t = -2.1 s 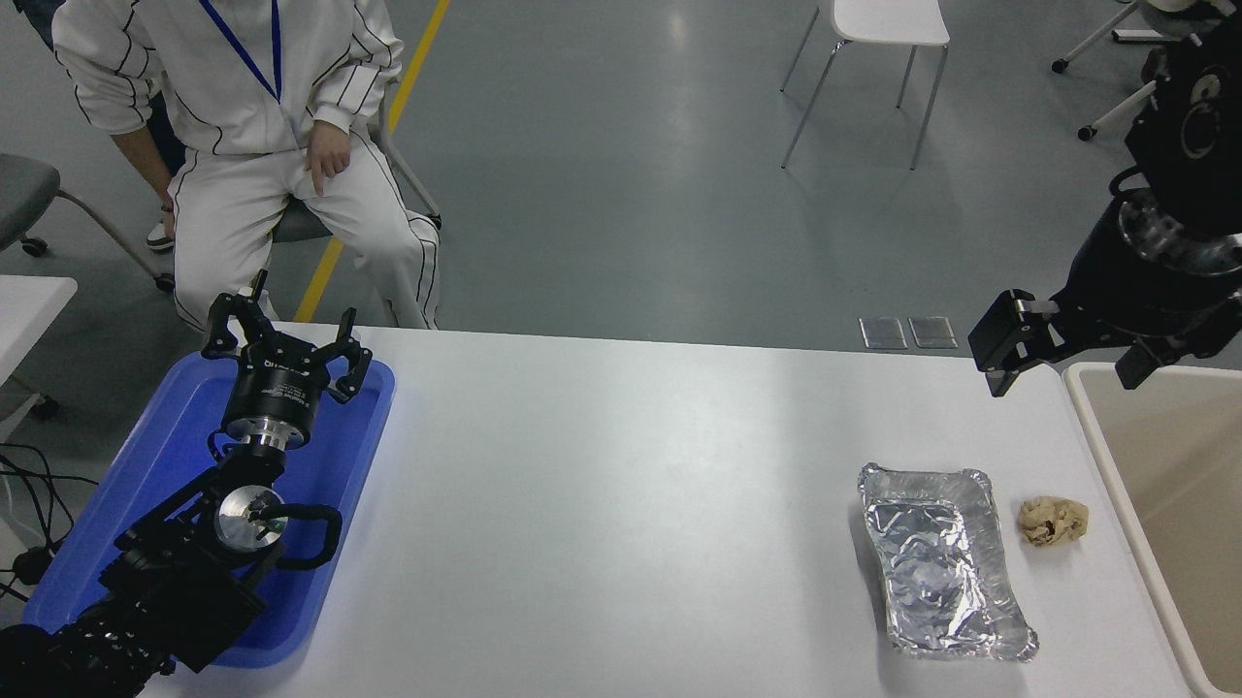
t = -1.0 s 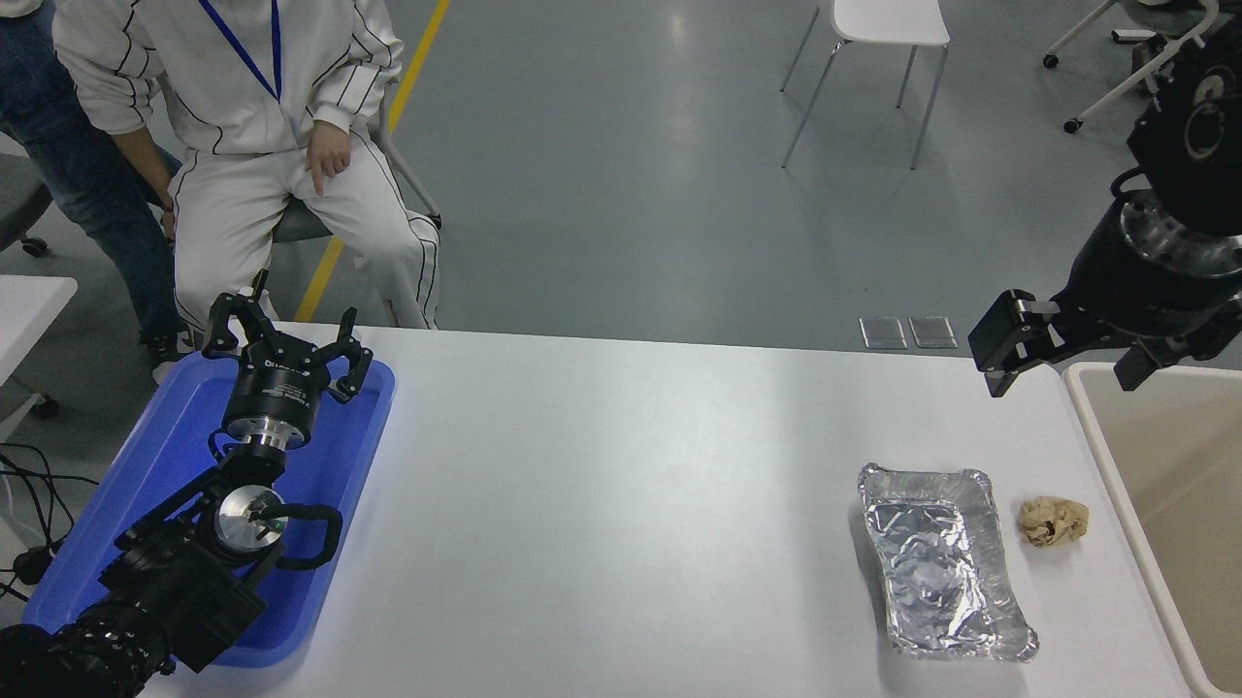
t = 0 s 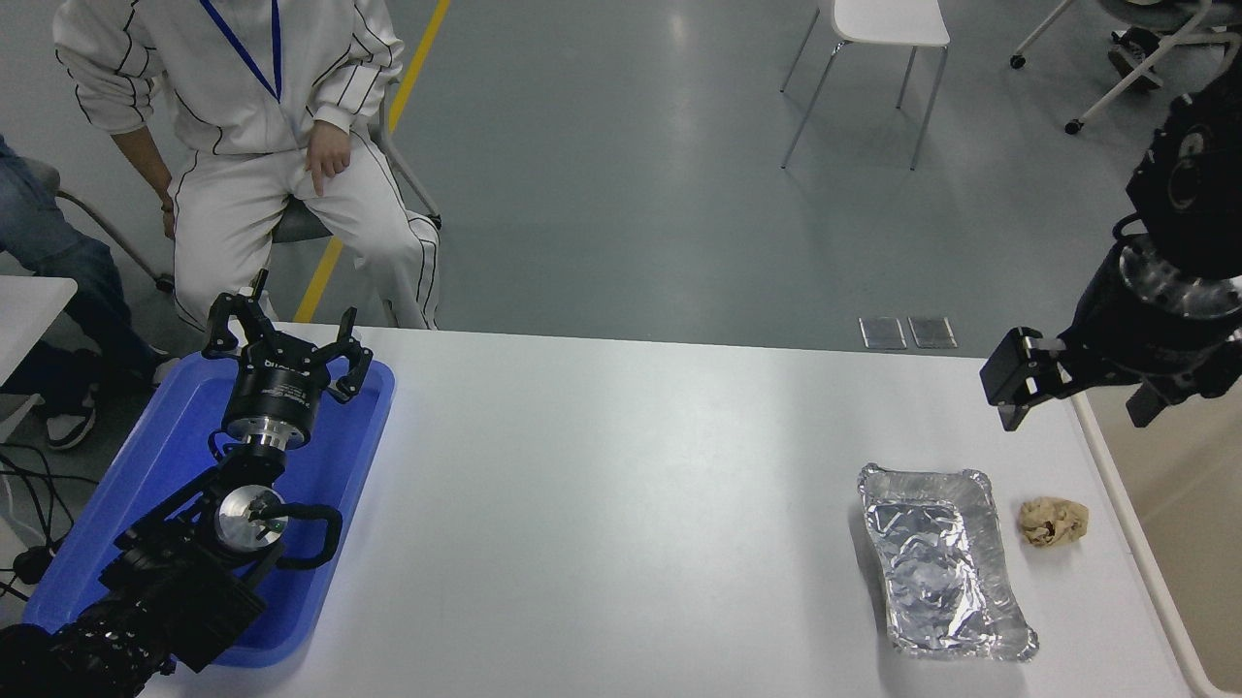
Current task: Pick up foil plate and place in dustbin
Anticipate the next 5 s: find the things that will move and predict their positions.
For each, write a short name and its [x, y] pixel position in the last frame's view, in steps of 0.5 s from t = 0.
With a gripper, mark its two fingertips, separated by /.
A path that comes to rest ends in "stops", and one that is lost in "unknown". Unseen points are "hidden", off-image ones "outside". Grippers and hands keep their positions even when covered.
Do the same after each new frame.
silver foil tray: [943, 562] [943, 562] [943, 562] [943, 562] [943, 565] [943, 568] [933, 566] [924, 544] [962, 451] [1017, 336] [1131, 324]
right gripper: [1009, 427]/[1137, 423] [966, 472]/[1076, 462] [941, 543]/[1048, 534] [943, 557]/[1041, 558] [956, 569]/[1000, 574] [964, 579]/[986, 595] [961, 571]/[984, 593] [967, 542]/[986, 571] [1013, 444]/[1030, 478] [1081, 324]/[1097, 363] [1207, 312]/[1219, 353]

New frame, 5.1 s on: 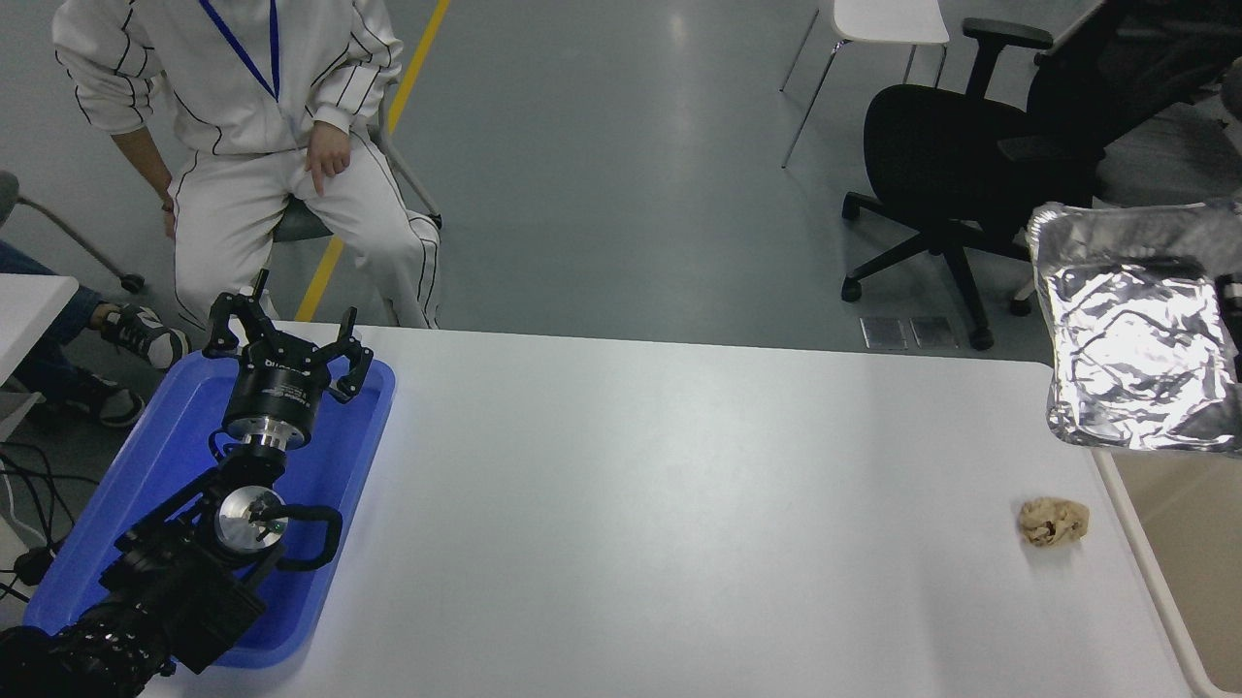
silver foil tray: [1151, 326] hidden hidden hidden hidden [1238, 516] [1230, 493] [1234, 504] hidden hidden hidden
right gripper: [1228, 314]/[1240, 355] outside outside outside outside outside outside outside outside outside [1213, 520]/[1240, 520]

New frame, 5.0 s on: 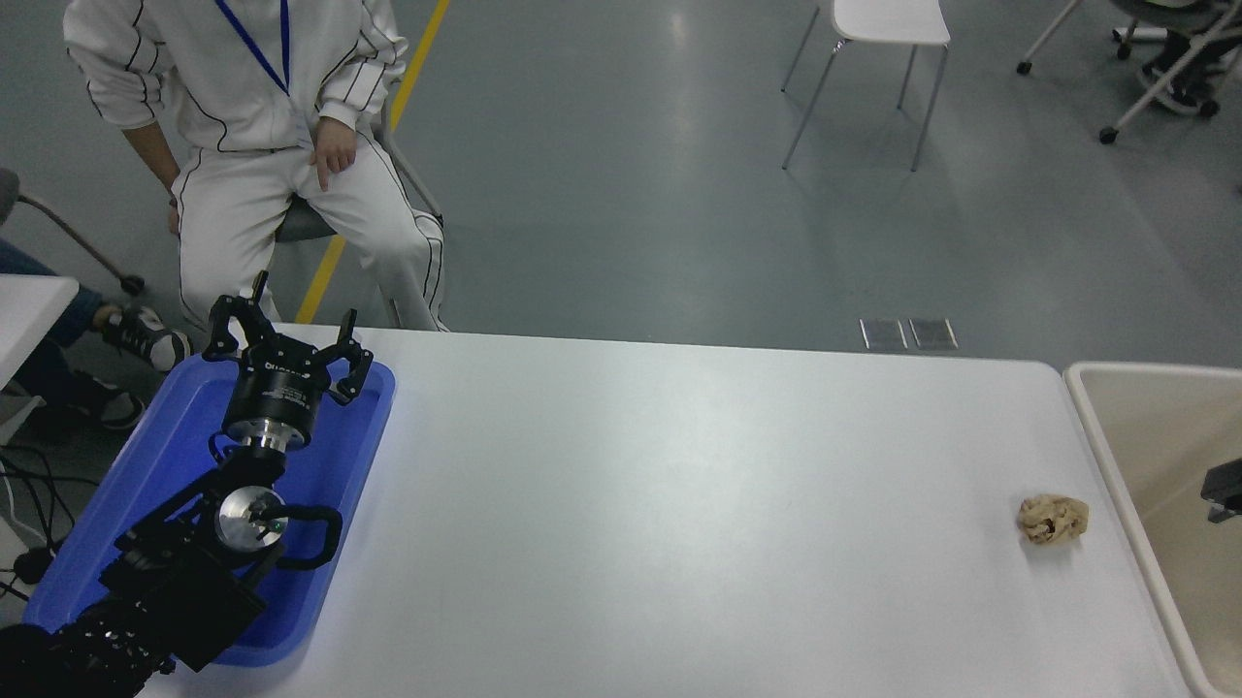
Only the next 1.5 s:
right gripper: [1213, 520]/[1240, 520] [1160, 467]/[1218, 465] [999, 391]/[1124, 385] [984, 380]/[1108, 364]

